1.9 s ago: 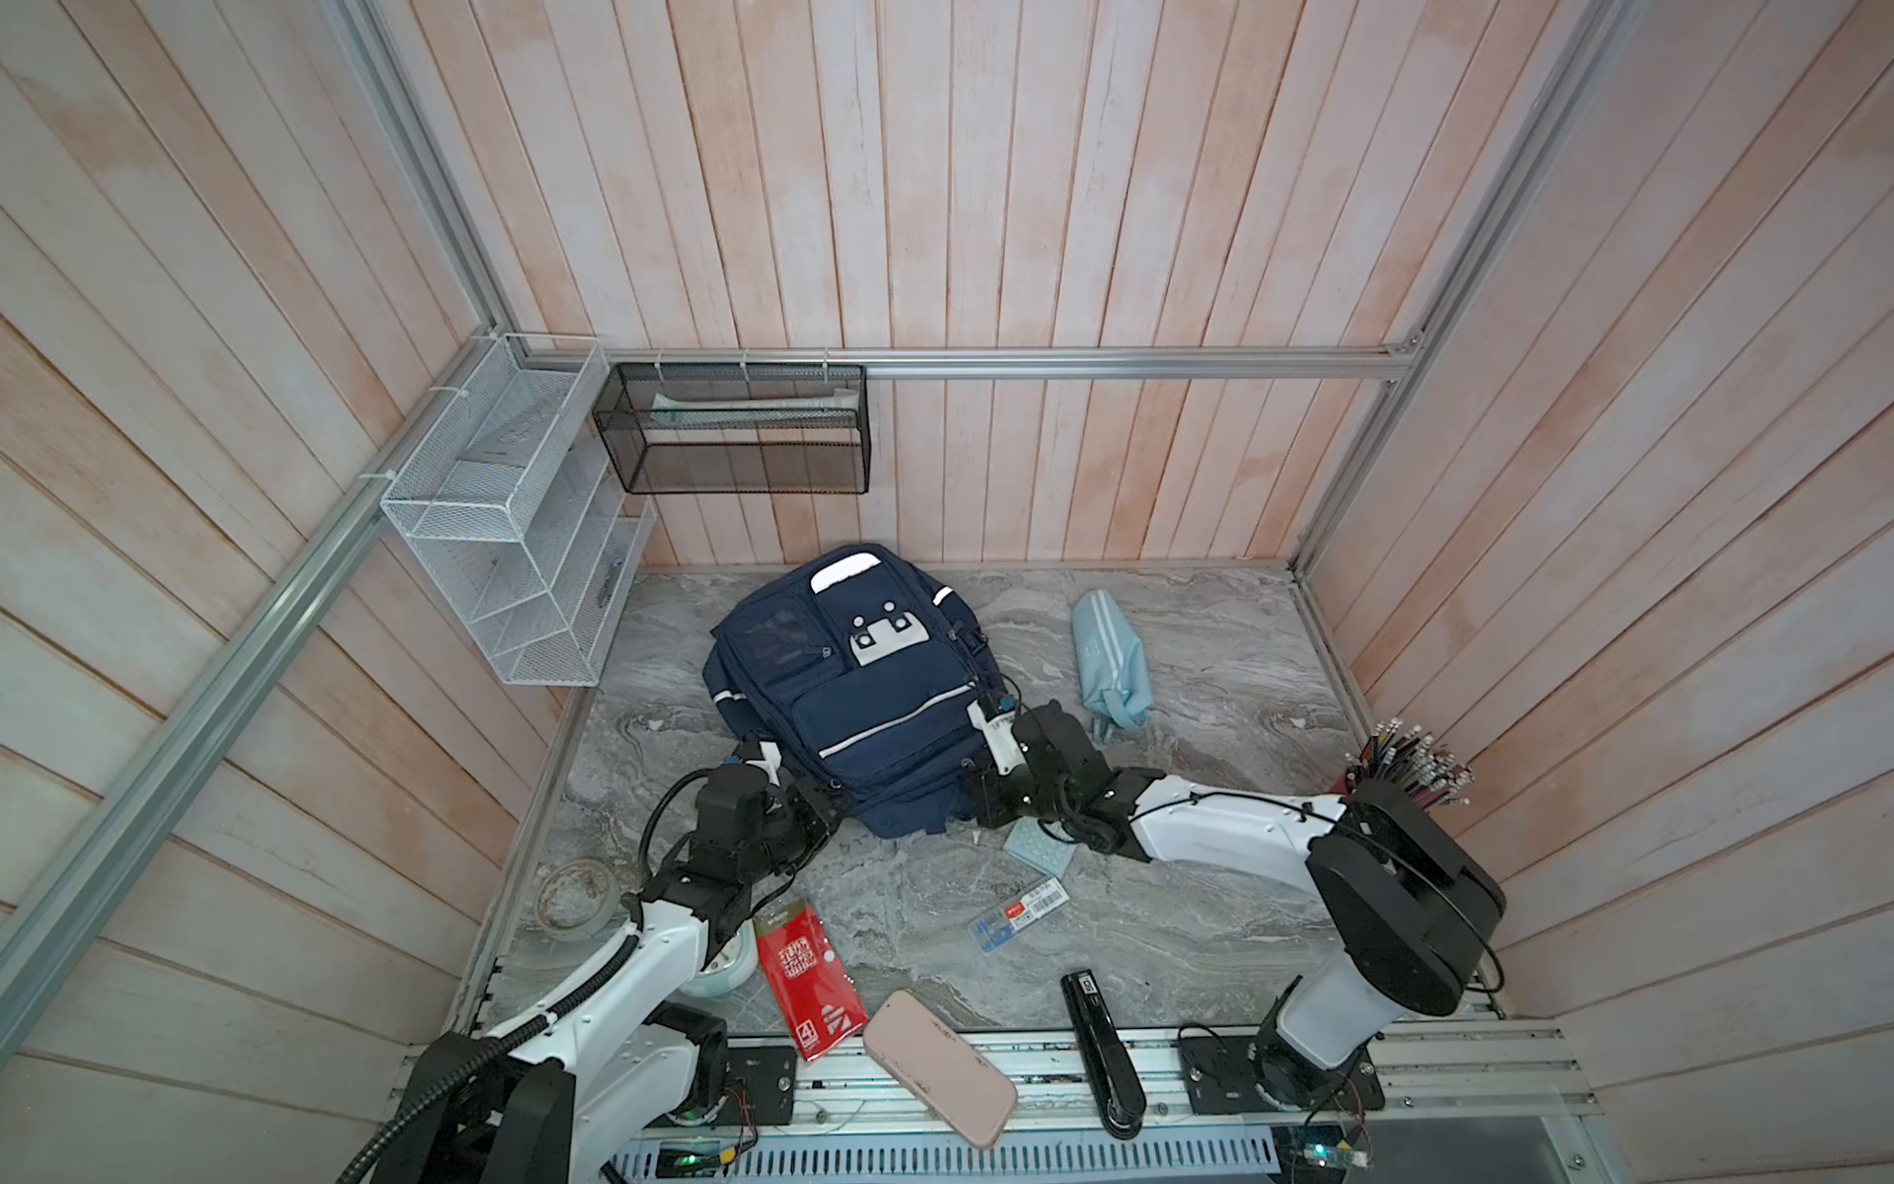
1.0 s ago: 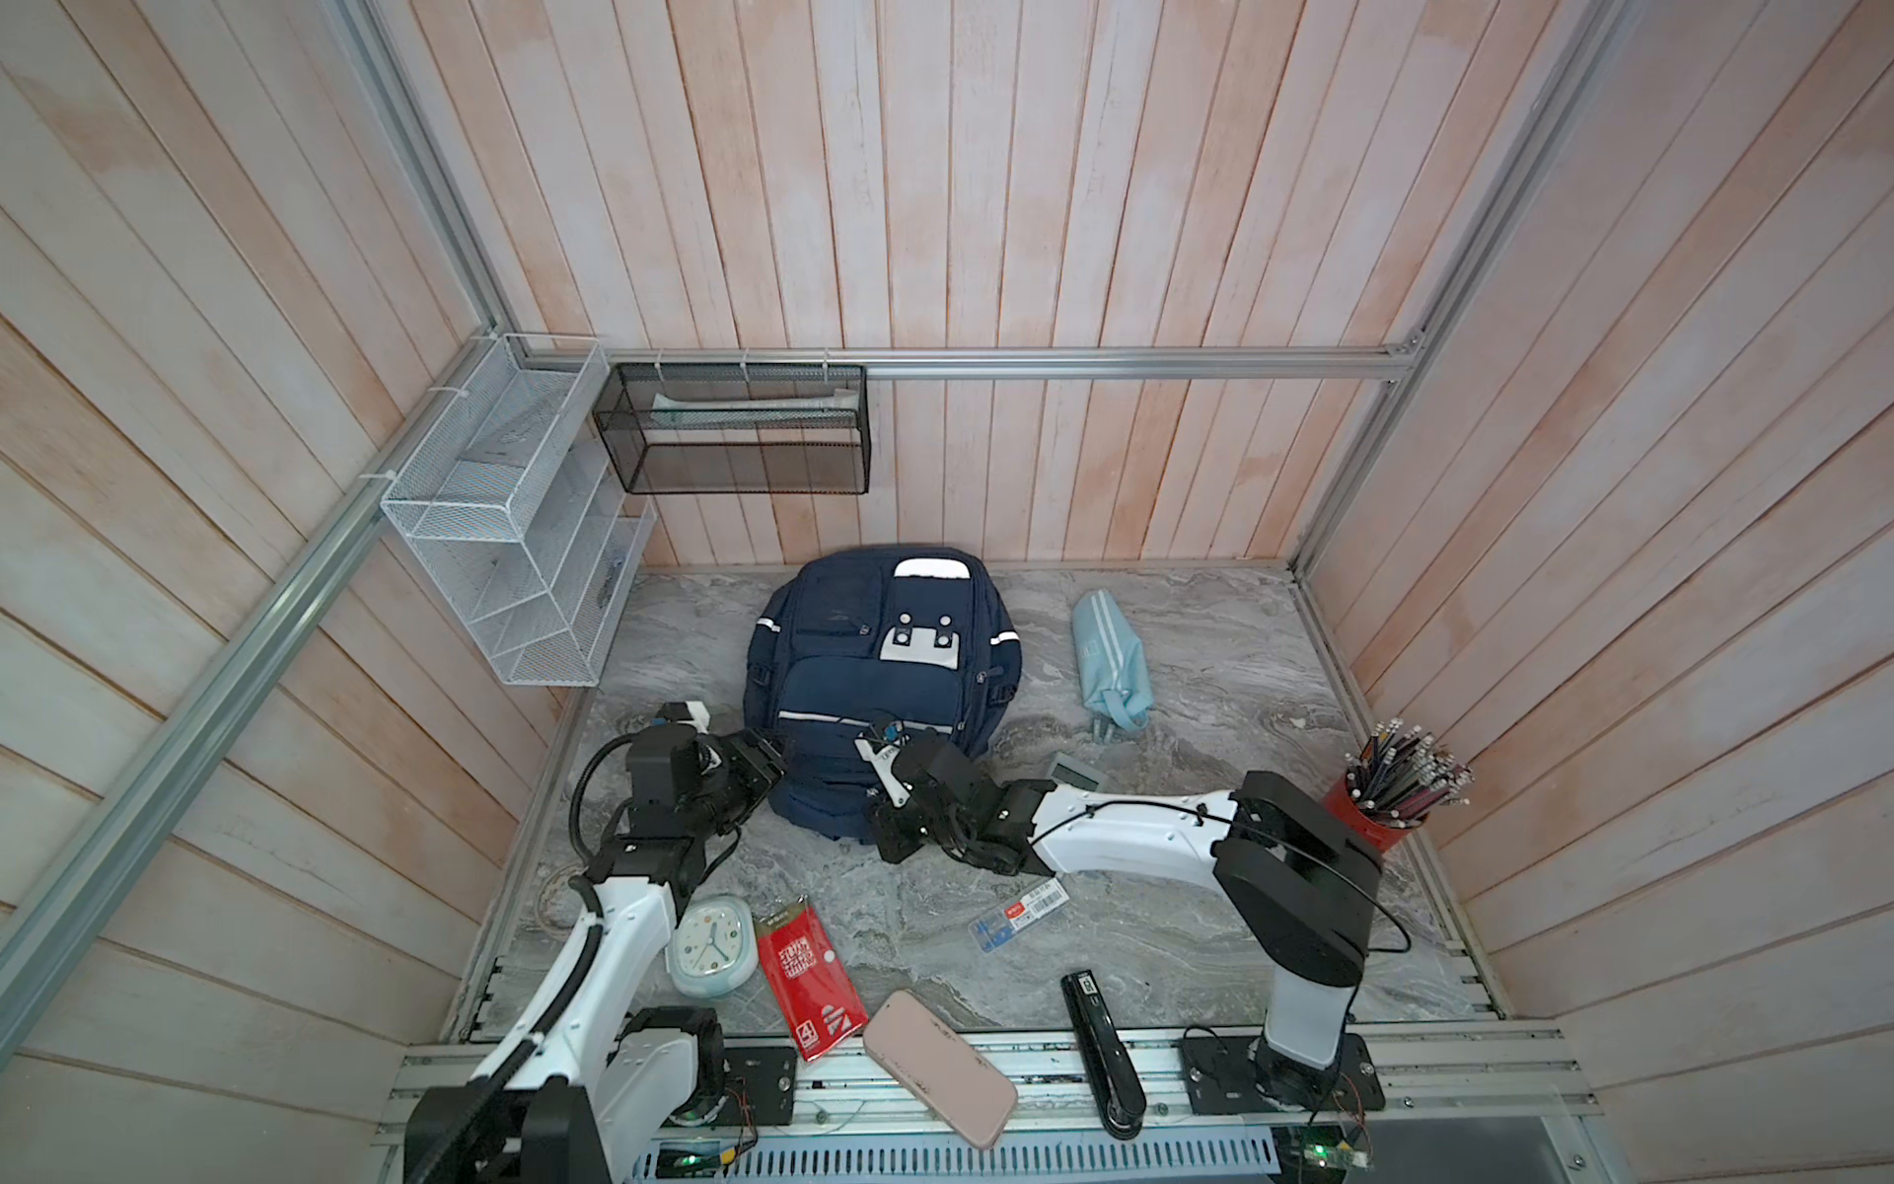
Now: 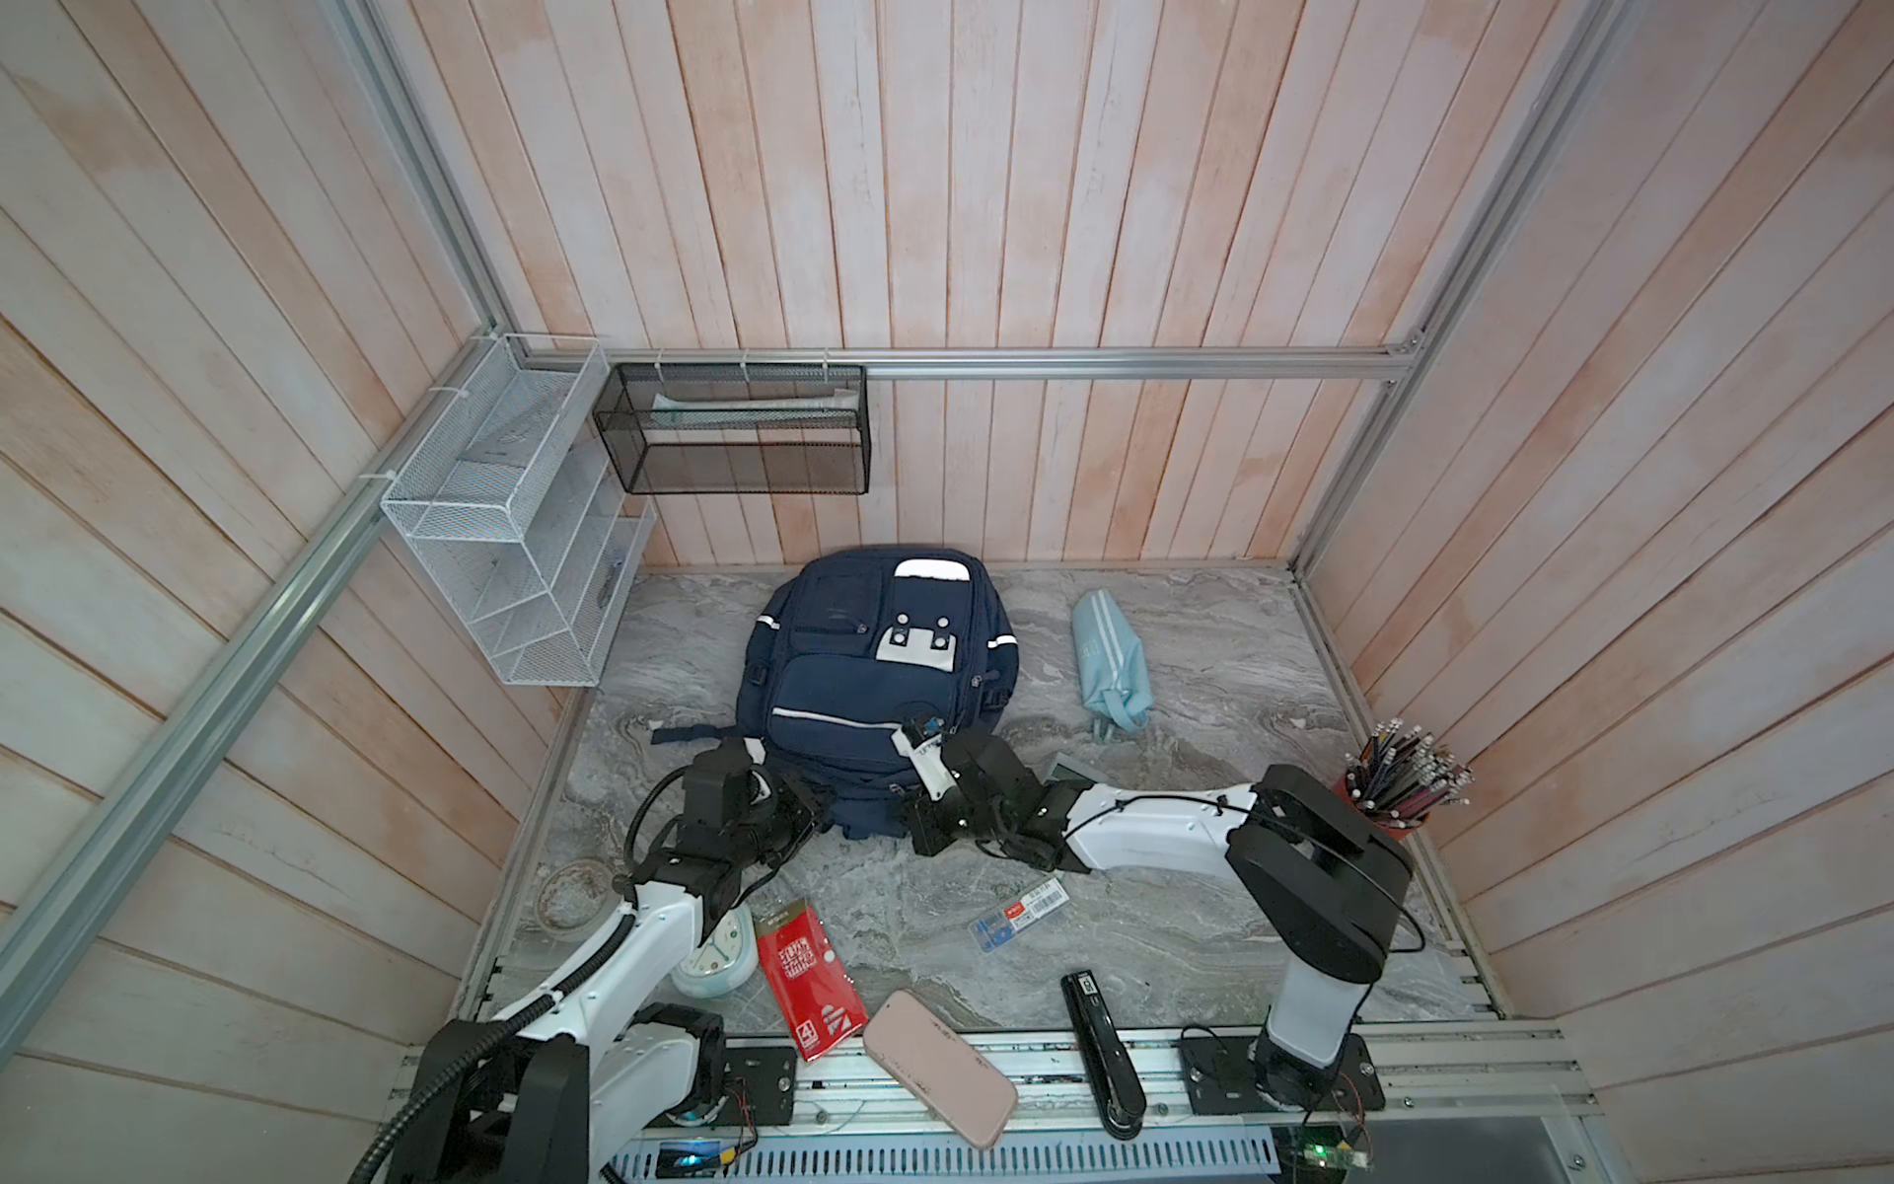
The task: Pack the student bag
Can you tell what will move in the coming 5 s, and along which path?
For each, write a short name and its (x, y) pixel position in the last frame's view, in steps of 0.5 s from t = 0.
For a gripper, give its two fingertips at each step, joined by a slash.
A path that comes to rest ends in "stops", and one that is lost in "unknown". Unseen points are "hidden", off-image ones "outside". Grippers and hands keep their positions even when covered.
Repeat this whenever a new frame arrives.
robot's left gripper: (830, 793)/(831, 792) (825, 784)/(825, 784) (846, 802)/(866, 776) (854, 780)/(855, 780) (839, 783)/(839, 783) (834, 792)/(834, 791) (833, 797)/(834, 796) (826, 797)/(827, 797) (801, 769)/(801, 769) (778, 733)/(805, 714) (785, 753)/(833, 728)
robot's right gripper: (893, 809)/(894, 808) (932, 775)/(934, 774) (895, 808)/(896, 807) (922, 806)/(923, 805) (1002, 746)/(1004, 746) (1031, 710)/(1049, 705) (998, 680)/(1051, 662) (982, 644)/(984, 644) (1014, 692)/(1016, 692) (1004, 725)/(1042, 706) (977, 735)/(1005, 690)

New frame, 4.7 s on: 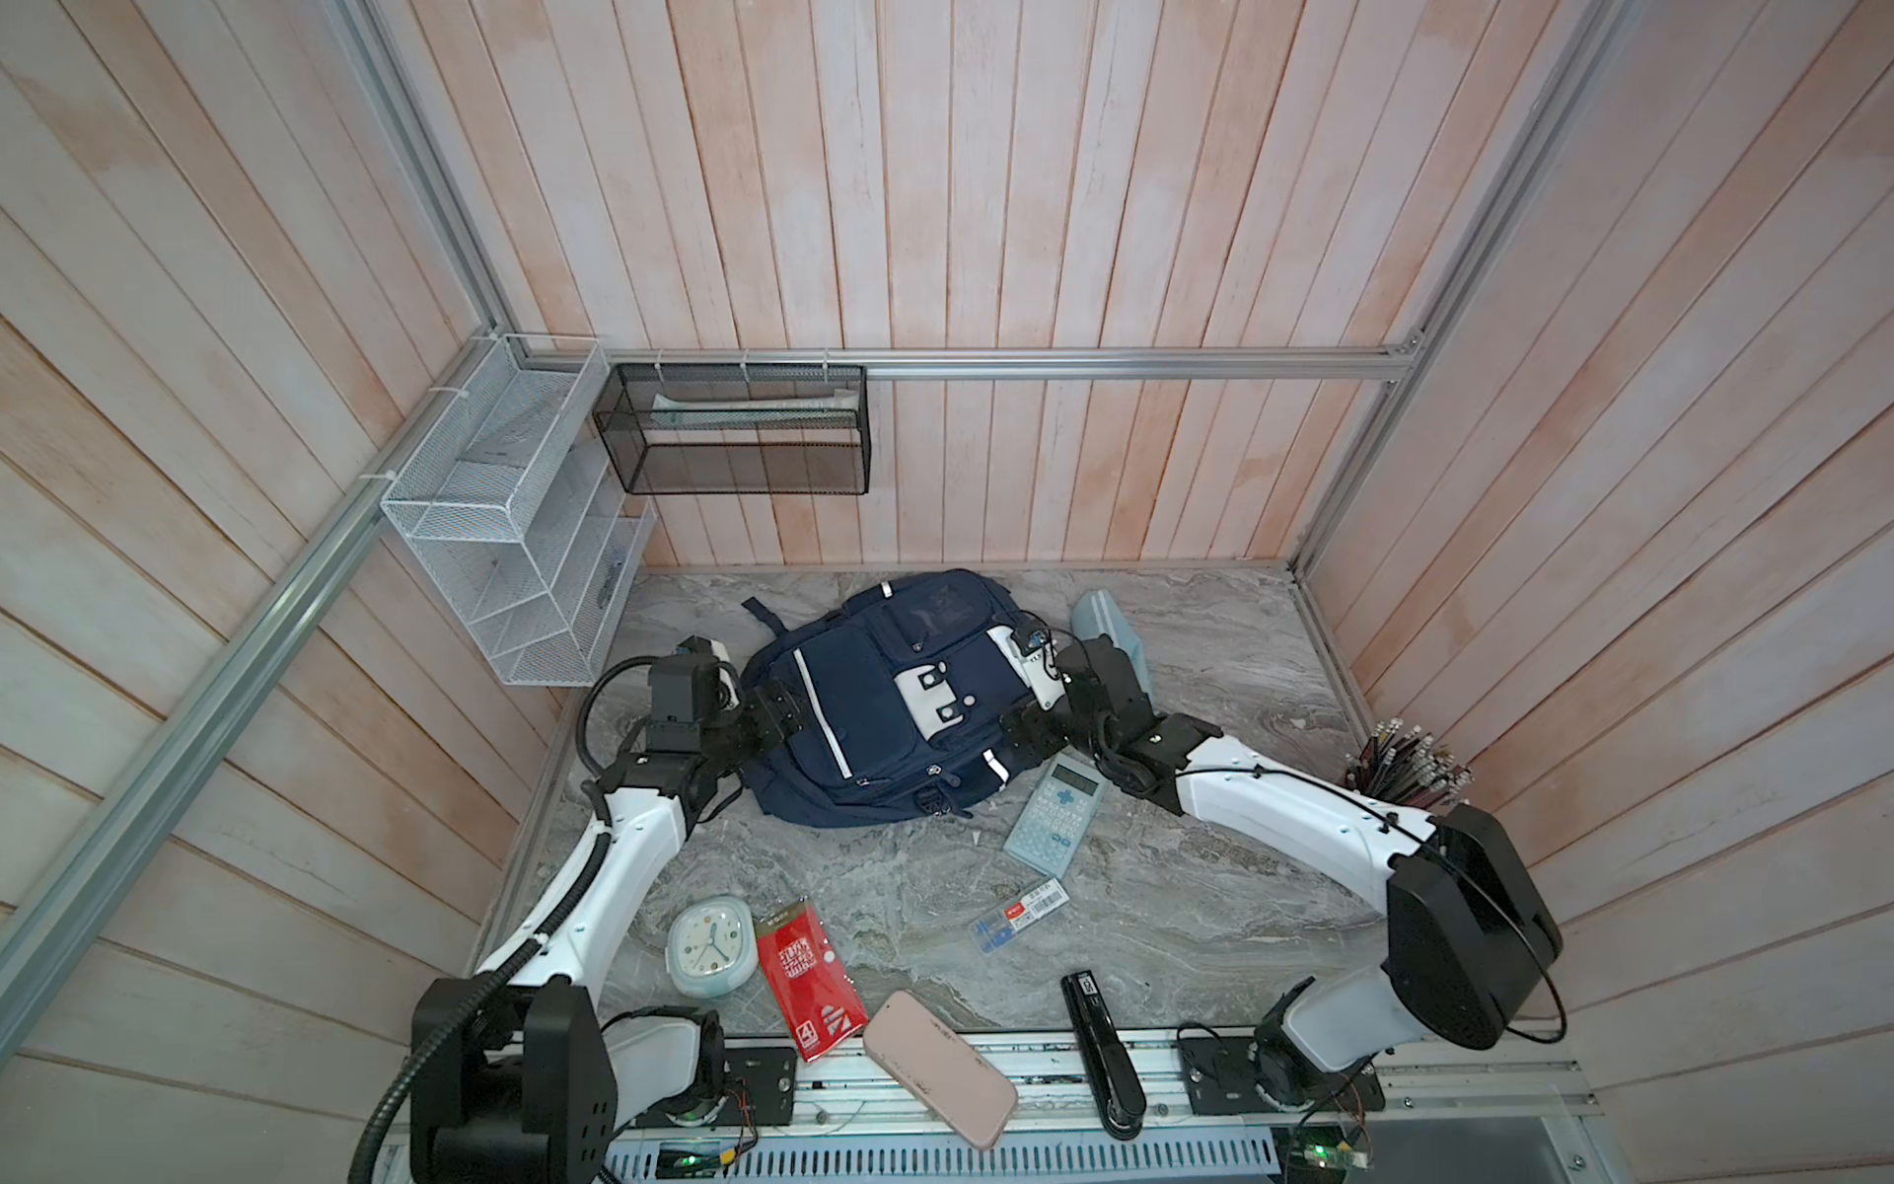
robot's left gripper: (756, 726)/(804, 697) (820, 783)/(855, 763) (883, 782)/(916, 767) (909, 773)/(948, 758) (912, 768)/(913, 767) (859, 770)/(860, 769) (845, 770)/(846, 770) (855, 778)/(856, 777) (794, 759)/(794, 759) (803, 739)/(804, 738) (878, 779)/(879, 778)
robot's right gripper: (997, 710)/(1056, 672) (960, 766)/(976, 718) (959, 743)/(960, 742) (948, 741)/(949, 740) (947, 741)/(947, 740) (957, 729)/(957, 728) (928, 744)/(964, 692) (865, 758)/(878, 724) (887, 749)/(887, 747) (923, 712)/(924, 710) (925, 752)/(944, 711)

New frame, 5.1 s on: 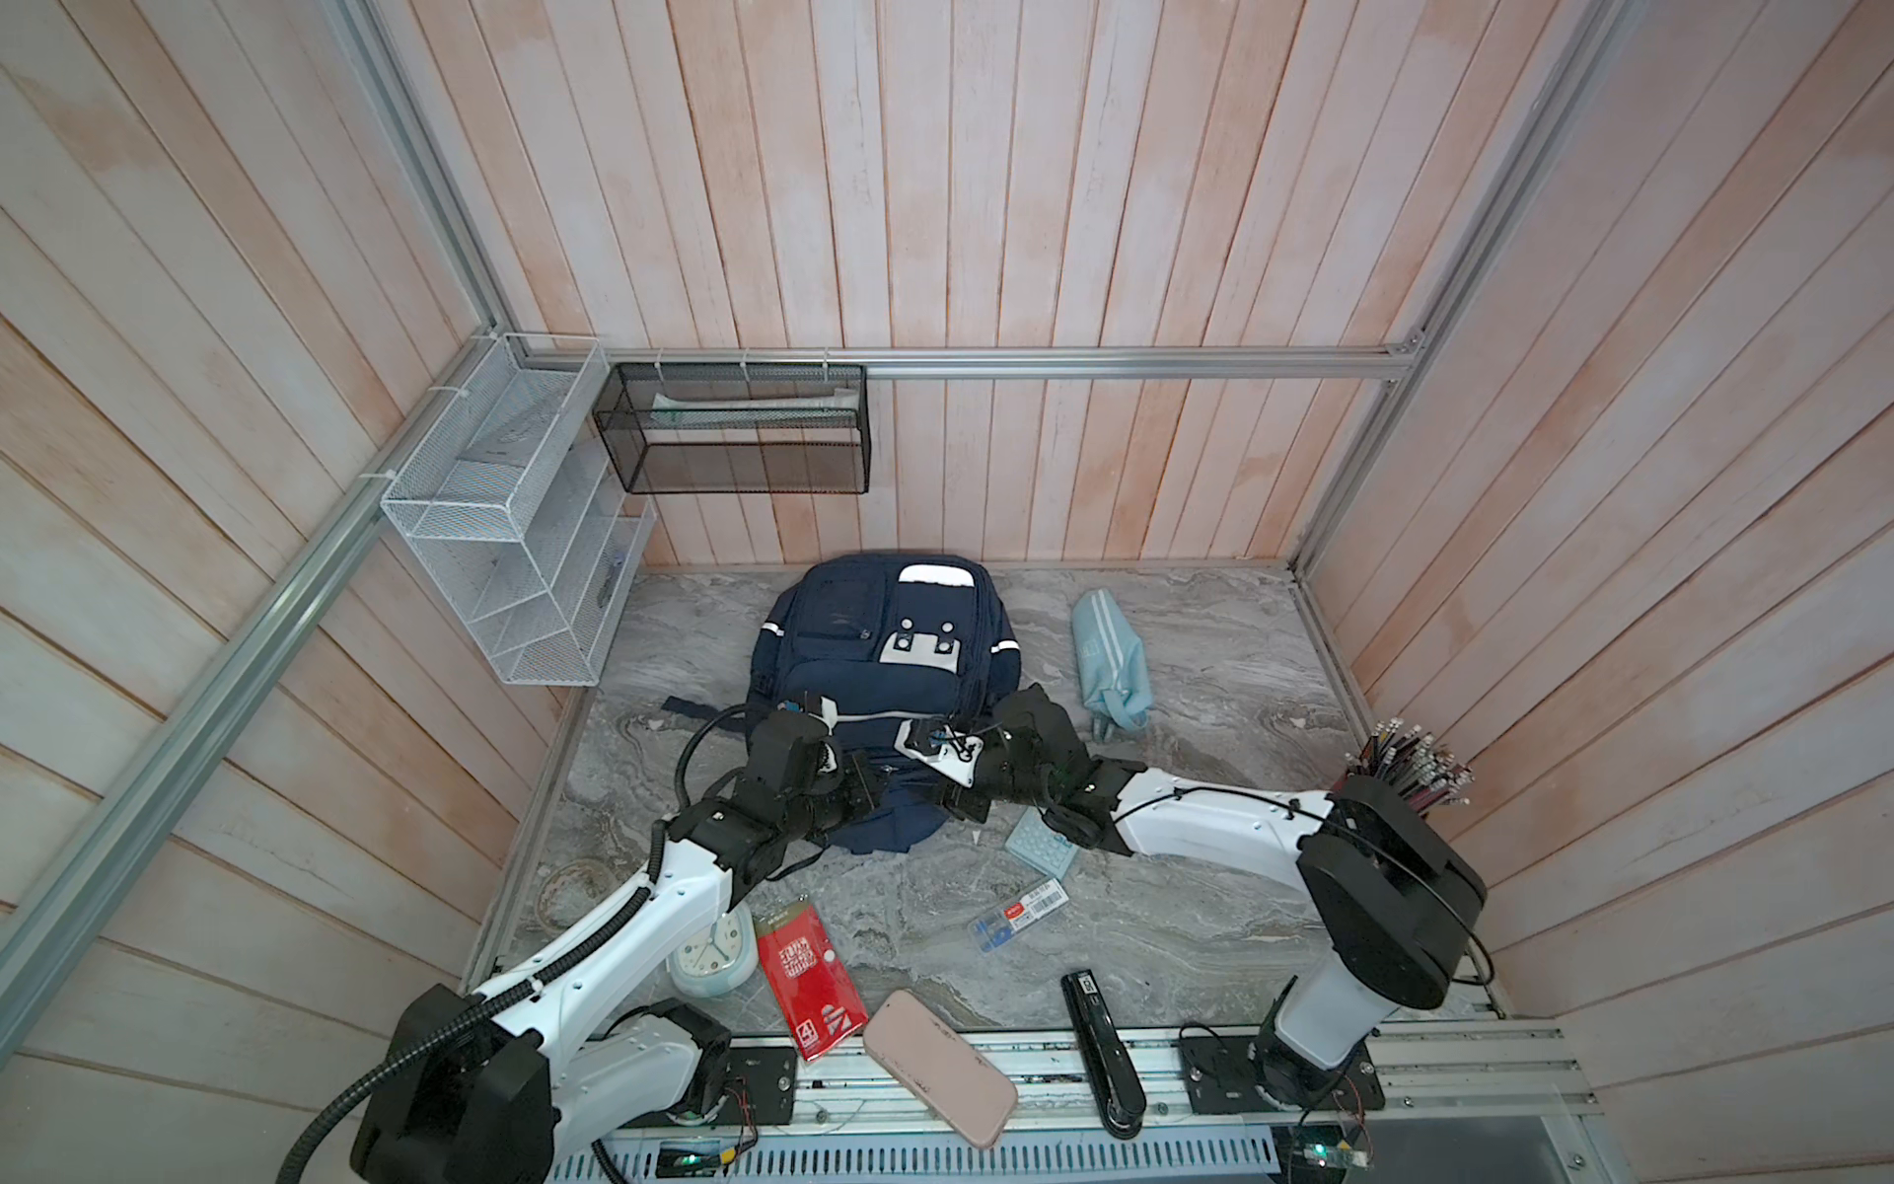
navy blue backpack: (885, 693) (888, 697) (921, 695) (941, 687) (941, 687) (941, 687) (937, 692) (927, 702) (918, 713) stops
robot's left gripper: (885, 780)/(886, 779) (866, 780)/(867, 779) (764, 743)/(764, 743) (826, 772)/(844, 764) (839, 762)/(850, 758) (847, 764)/(858, 761) (849, 761)/(850, 761) (807, 754)/(808, 754) (796, 741)/(797, 740) stops
robot's right gripper: (906, 783)/(920, 740) (908, 768)/(909, 766) (969, 748)/(970, 746) (956, 746)/(977, 707) (922, 747)/(946, 703) (898, 759)/(920, 717) (880, 780)/(899, 737) (867, 765)/(868, 762) (888, 773)/(888, 769) (841, 784)/(860, 740) (823, 754)/(825, 751)

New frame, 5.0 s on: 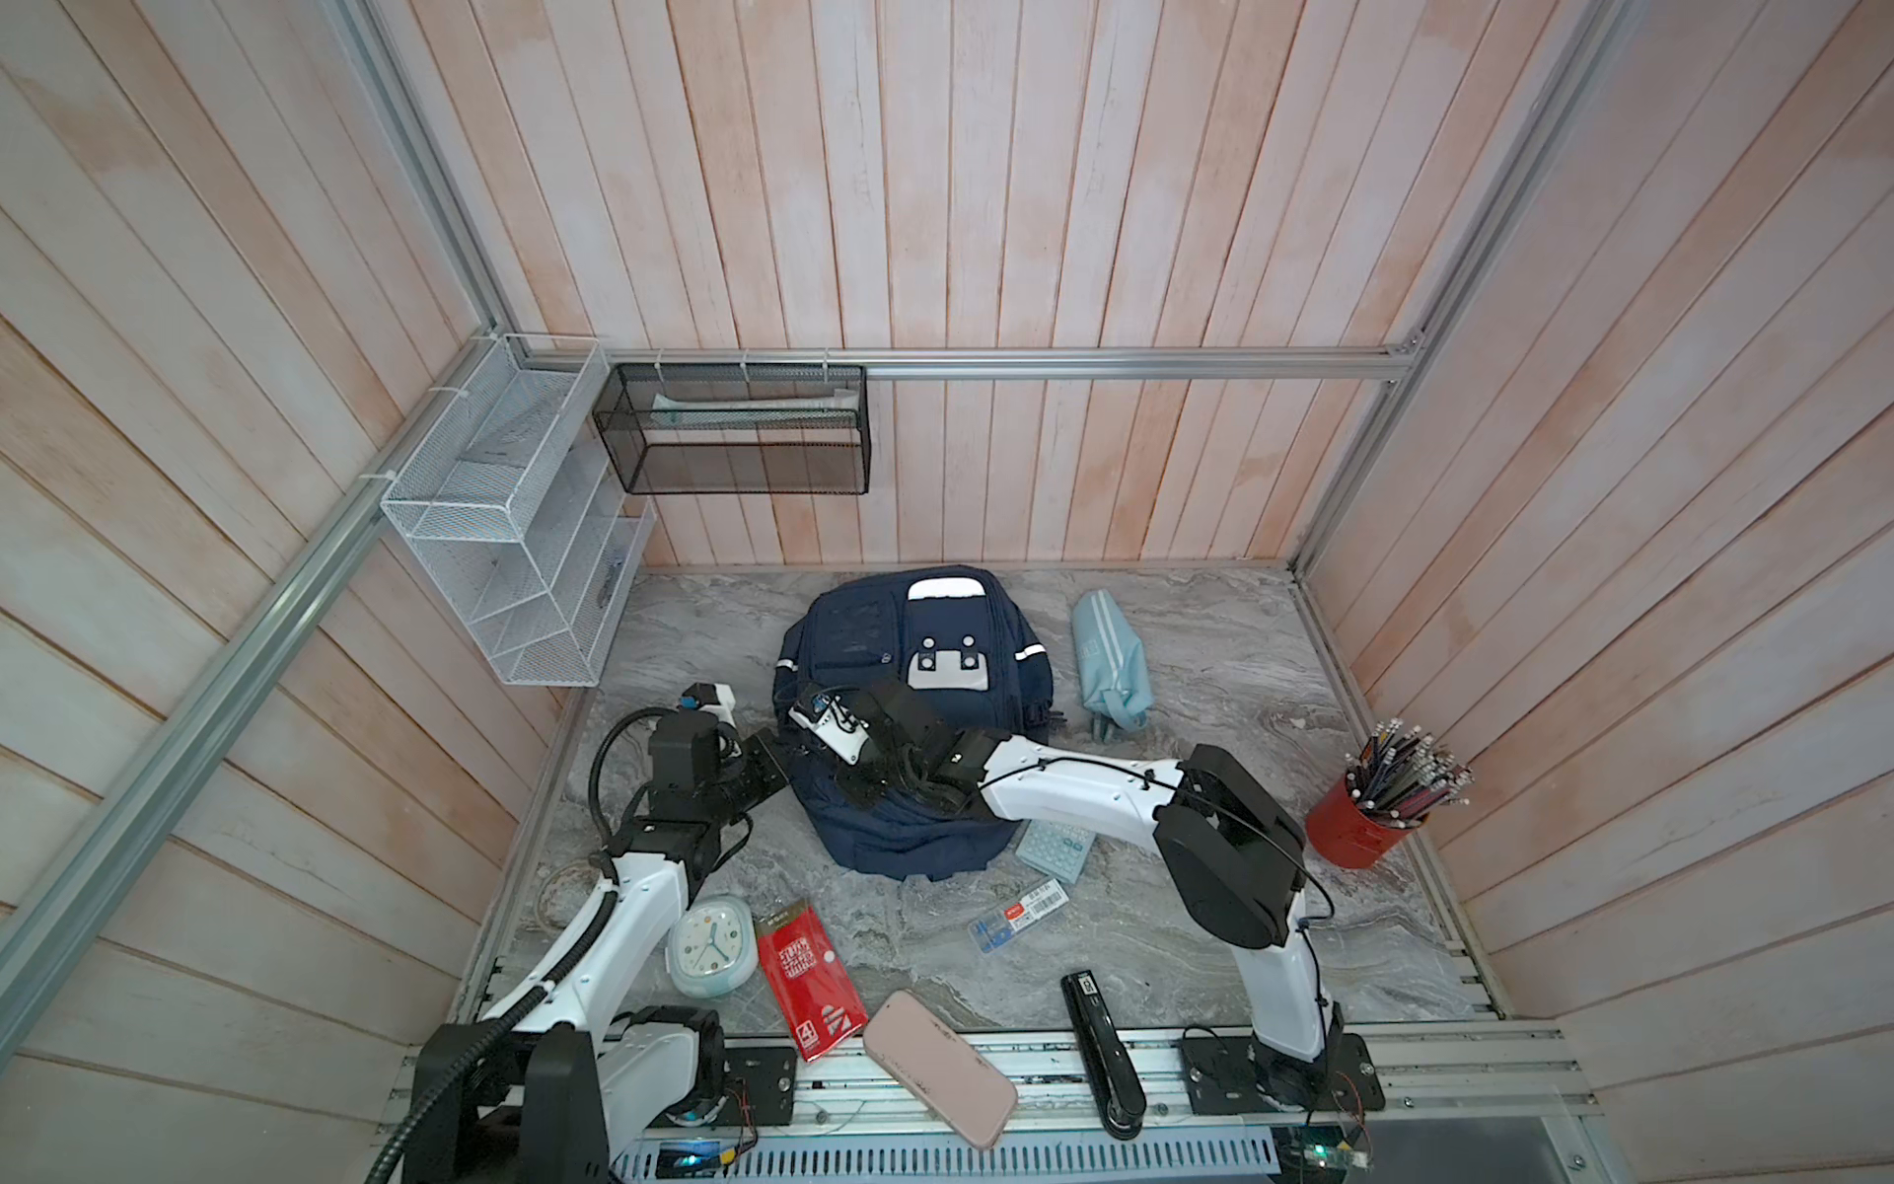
light blue pencil pouch: (1110, 660) (1110, 660) (1110, 660) (1110, 660) (1110, 660) (1110, 660) (1109, 662) (1085, 675) (1002, 709) hidden hidden
robot's left gripper: (791, 744)/(792, 743) (778, 722)/(779, 721) (761, 719)/(763, 718) (690, 714)/(728, 688) (880, 692)/(929, 702) (956, 719)/(1006, 745) (963, 736)/(1003, 762) (975, 696)/(978, 697) (936, 636)/(938, 636) (947, 630)/(949, 630) (928, 650)/(930, 650)
robot's right gripper: (823, 754)/(825, 751) (842, 766)/(843, 762) (868, 767)/(869, 762) (877, 789)/(899, 725) (1051, 641)/(1114, 627) (1121, 652)/(1180, 662) (1111, 669)/(1152, 676) (1126, 671)/(1127, 671) (1017, 709)/(1018, 709) (926, 721)/(926, 721) (913, 707)/(958, 712)

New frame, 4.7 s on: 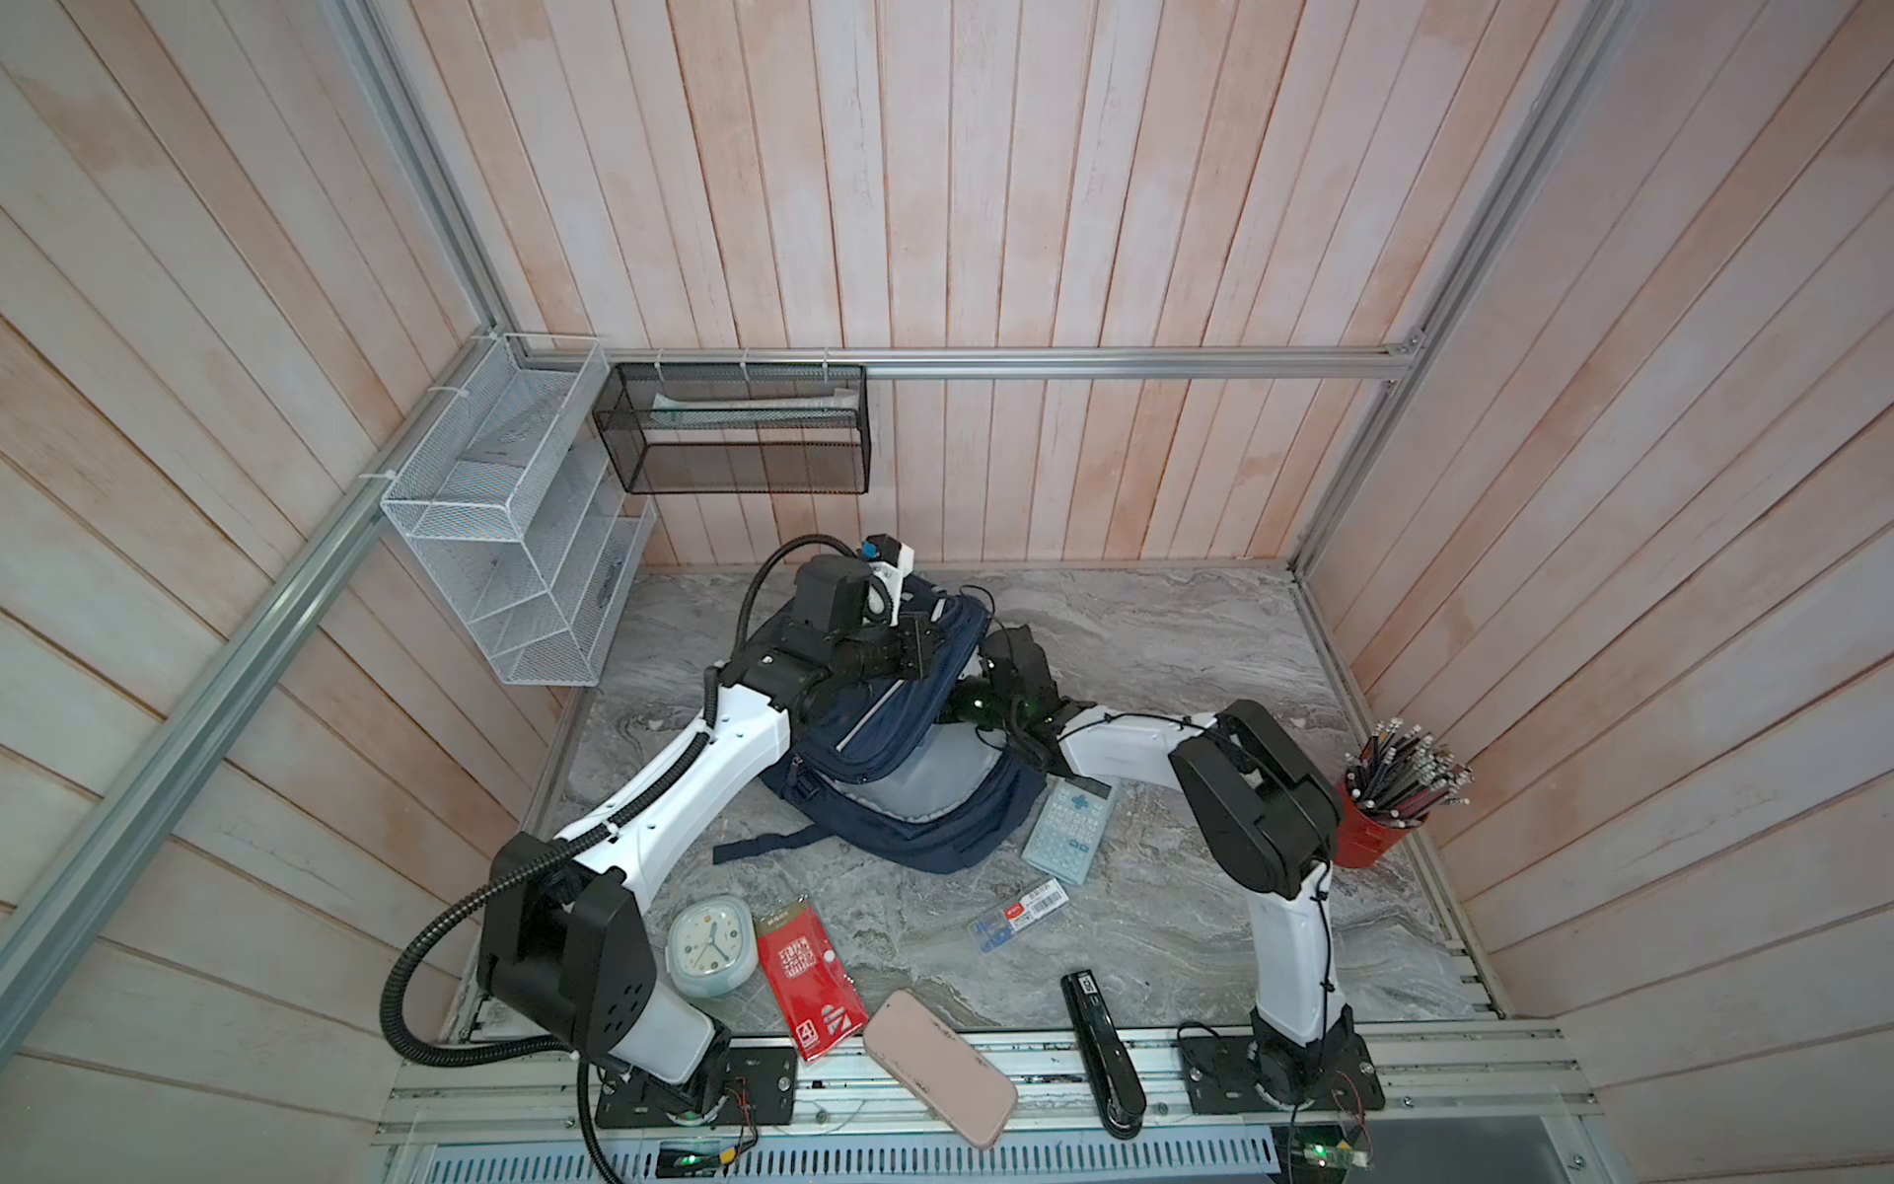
small clear case with blue end: (1021, 912) (1021, 912) (1021, 912) (1000, 929) (997, 929) (997, 926) (978, 932) (978, 875) (981, 779) hidden hidden
robot's left gripper: (944, 635)/(946, 635) (934, 650)/(936, 650) (951, 673)/(953, 673) (954, 681)/(956, 681) (957, 692)/(959, 692) (959, 696)/(961, 696) (959, 700)/(961, 700) (957, 699)/(959, 698) (936, 666)/(938, 665) (940, 665)/(942, 665) (948, 680)/(953, 679)
robot's right gripper: (897, 684)/(900, 684) (953, 714)/(1004, 717) (1008, 868)/(1053, 865) (989, 890)/(1034, 886) (985, 885)/(1044, 882) (980, 918)/(1037, 914) (921, 903)/(971, 889) (952, 913)/(977, 902) (983, 738)/(1006, 739) (925, 672)/(961, 681) (962, 760)/(1013, 754)

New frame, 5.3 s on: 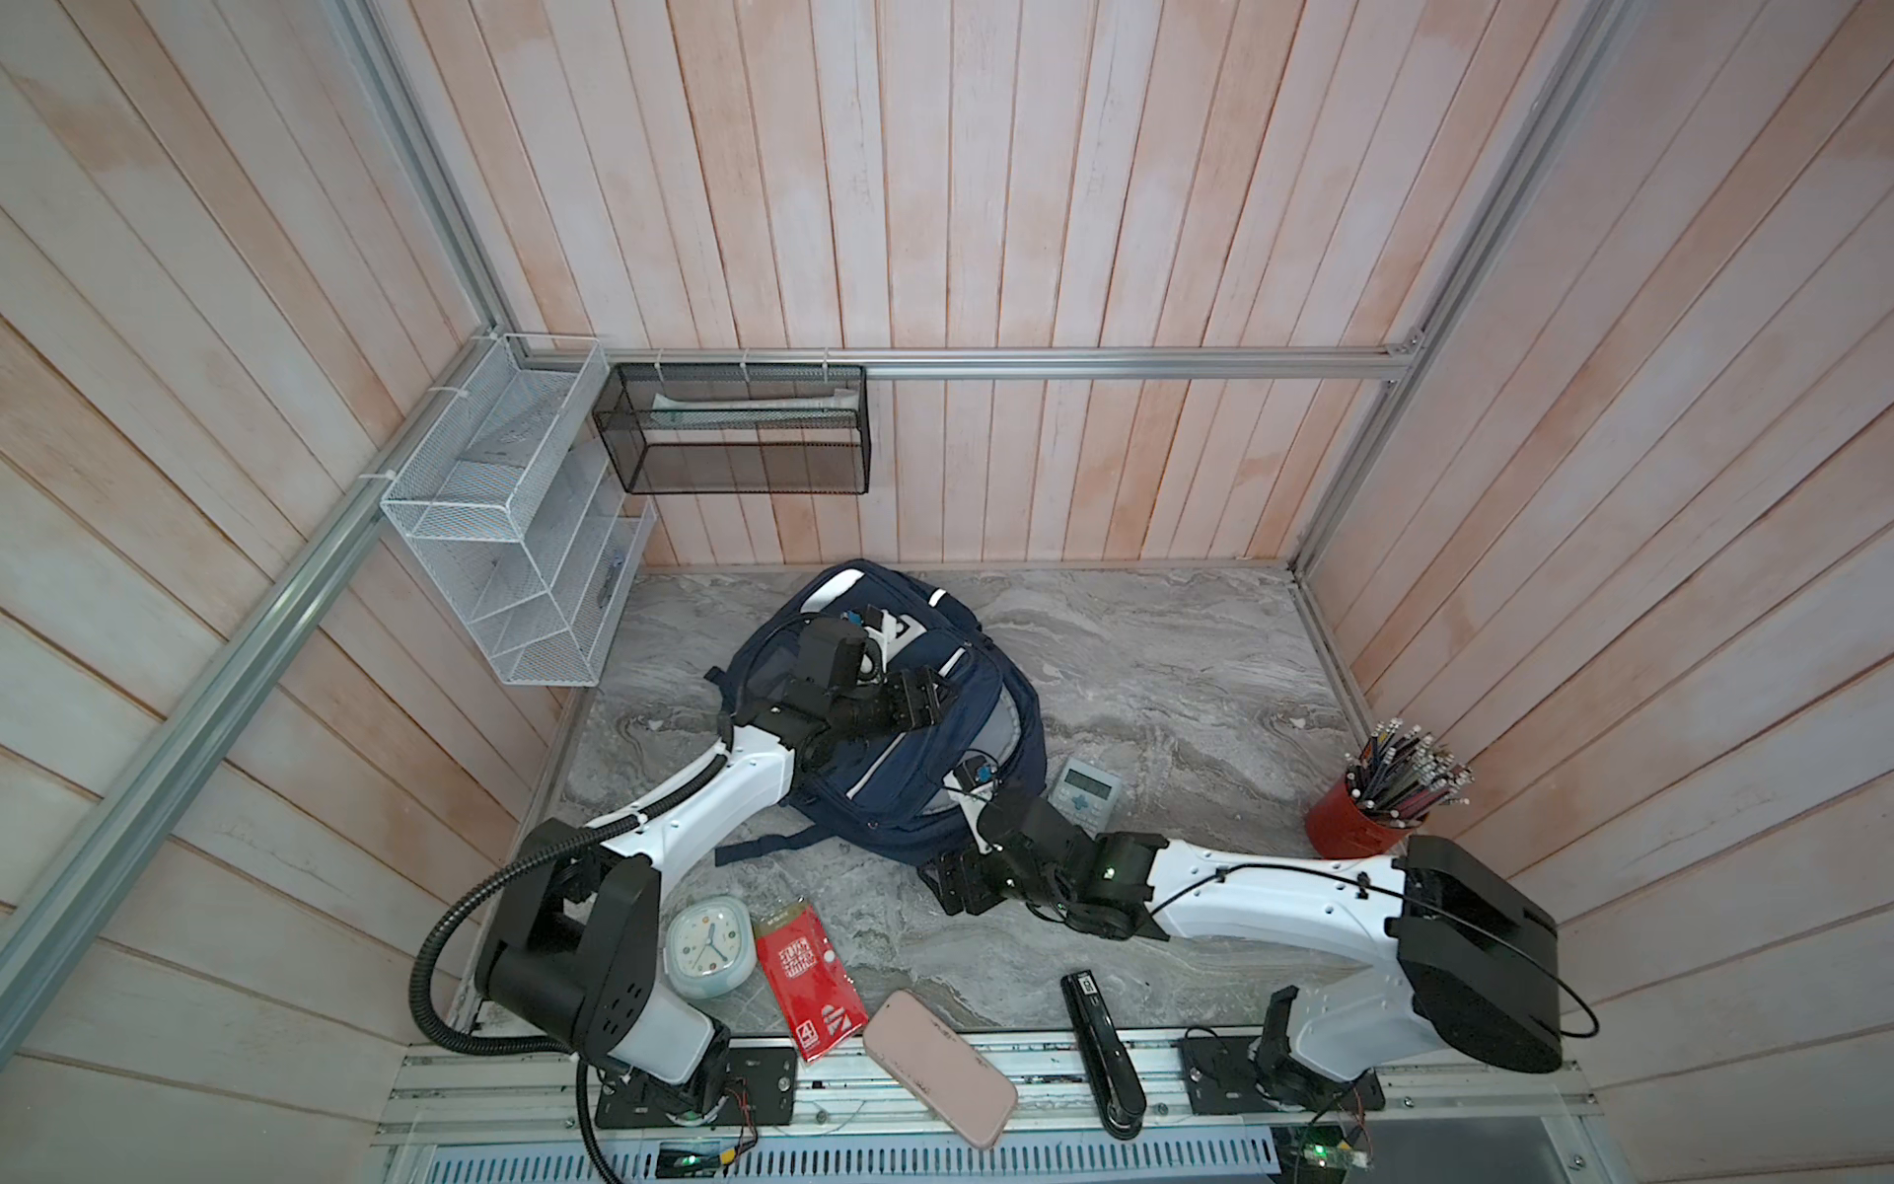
flat red packet: (808, 980) (808, 980) (808, 982) (815, 974) (826, 959) (838, 944) (844, 939) (848, 936) stops
robot's left gripper: (912, 703)/(956, 691) (812, 773)/(865, 753) (838, 951)/(838, 951) (805, 993)/(829, 981) (841, 947)/(858, 935) (847, 916)/(864, 905) (794, 949)/(823, 929) (811, 939)/(824, 930) (813, 936)/(820, 930) (814, 934)/(819, 930) (804, 923)/(829, 905)
robot's right gripper: (921, 867)/(968, 843) (860, 933)/(894, 905) (861, 918)/(885, 902) (868, 920)/(892, 904) (877, 923)/(901, 906) (879, 916)/(903, 902) (864, 915)/(888, 901) (848, 912)/(866, 903) (858, 902)/(863, 900) (846, 898)/(849, 896) (843, 893)/(845, 892)

